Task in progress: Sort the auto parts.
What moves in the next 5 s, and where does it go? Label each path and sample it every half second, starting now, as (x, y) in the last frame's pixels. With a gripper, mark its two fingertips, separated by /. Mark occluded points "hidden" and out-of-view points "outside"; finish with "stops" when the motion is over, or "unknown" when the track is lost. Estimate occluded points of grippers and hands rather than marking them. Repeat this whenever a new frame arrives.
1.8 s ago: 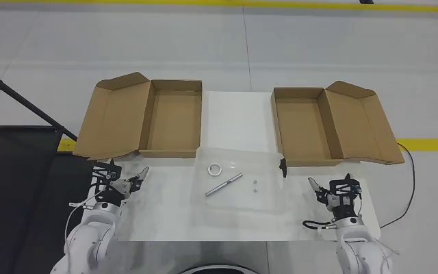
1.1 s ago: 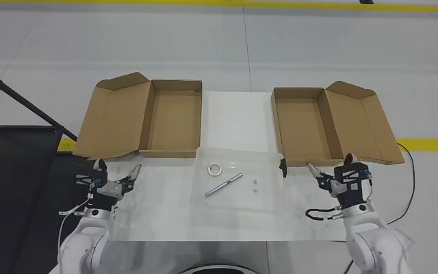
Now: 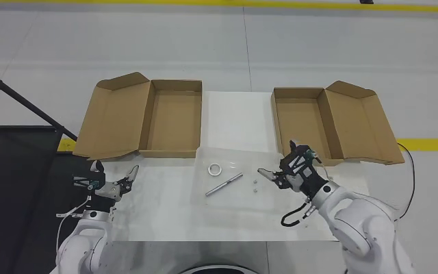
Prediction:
small silver screw: (255, 182) (255, 182) hidden (255, 182) (255, 182) (255, 179) (255, 156) (256, 146) (271, 126) (292, 116) hidden
robot's right gripper: (257, 171)/(293, 141) (252, 170)/(286, 140) (243, 185)/(267, 157) (248, 187)/(262, 169) (250, 186)/(260, 173) (254, 177)/(254, 176) (255, 154)/(255, 154) (255, 153)/(255, 152) (273, 118)/(274, 118) (289, 114)/(289, 114) (303, 113)/(303, 113)

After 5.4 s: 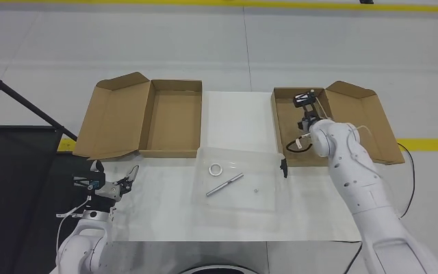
robot's right gripper: (303, 117)/(303, 117) (303, 122)/(303, 122) (296, 127)/(309, 123) (293, 116)/(319, 107) (262, 147)/(293, 115) (262, 148)/(292, 116) (237, 180)/(253, 138) (244, 196)/(251, 173) (257, 195)/(261, 179) (254, 196)/(258, 182) (254, 191)/(254, 190)

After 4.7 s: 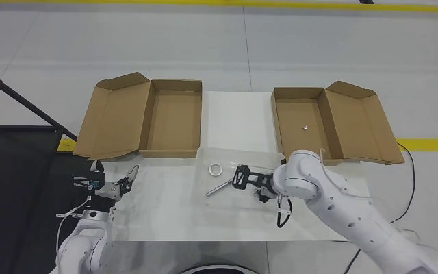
small silver screw: (256, 190) (250, 178) (253, 144) (281, 121) (293, 117) (303, 120) (308, 128) (306, 141) (306, 144) hidden hidden
robot's right gripper: (253, 197)/(257, 184) (253, 185)/(253, 185) (252, 142)/(252, 141) (286, 117)/(286, 117) (295, 117)/(295, 117) (307, 116)/(307, 116) (310, 128)/(310, 128) (305, 142)/(306, 142) (303, 143)/(306, 141) (299, 143)/(313, 135) (276, 141)/(303, 109)

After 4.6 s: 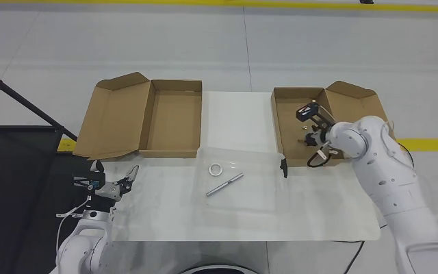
robot's left gripper: (94, 162)/(140, 167) (94, 162)/(140, 167) (99, 153)/(145, 163) (164, 134)/(196, 174) (179, 136)/(206, 180) (205, 140)/(224, 186) (226, 155)/(233, 200) (227, 159)/(234, 202) (234, 166)/(242, 192) (230, 170)/(238, 192) (230, 174)/(235, 189)
robot's right gripper: (296, 141)/(316, 129) (268, 149)/(292, 111) (257, 161)/(276, 117) (263, 183)/(285, 129) (271, 190)/(294, 137) (271, 190)/(294, 137) (289, 169)/(321, 126) stops

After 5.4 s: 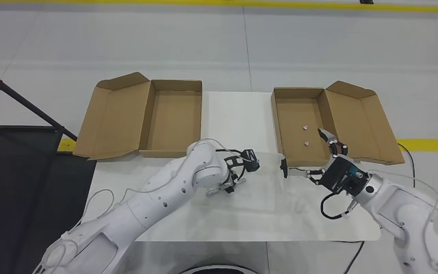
silver metal rod: (226, 187) (230, 182) (230, 166) (232, 147) (220, 124) (181, 119) (171, 118) (172, 120) hidden (172, 121) (172, 121)
robot's left gripper: (231, 179)/(234, 188) (238, 177)/(238, 179) (236, 164)/(237, 165) (238, 135)/(240, 137) (223, 115)/(225, 116) (177, 109)/(178, 109) (170, 110)/(173, 110) (171, 103)/(193, 110) (216, 122)/(233, 145) (224, 138)/(240, 181) (225, 155)/(233, 179)

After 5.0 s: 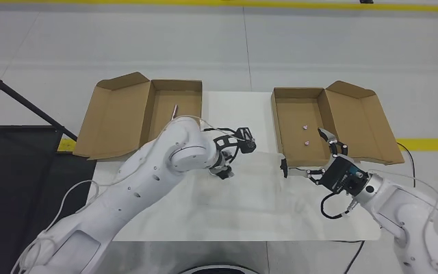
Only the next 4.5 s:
silver metal ring: (216, 169) (216, 169) (215, 166) (216, 169) (221, 174) (222, 174) (227, 171) (217, 154) (194, 131) (180, 116)
robot's left gripper: (225, 155)/(233, 179) (217, 157)/(224, 172) (215, 156)/(222, 171) (218, 162)/(223, 176) (228, 172)/(233, 187) (219, 160)/(226, 175) (222, 167)/(223, 170) (238, 141)/(238, 141) (224, 120)/(224, 120) (170, 122)/(171, 122)

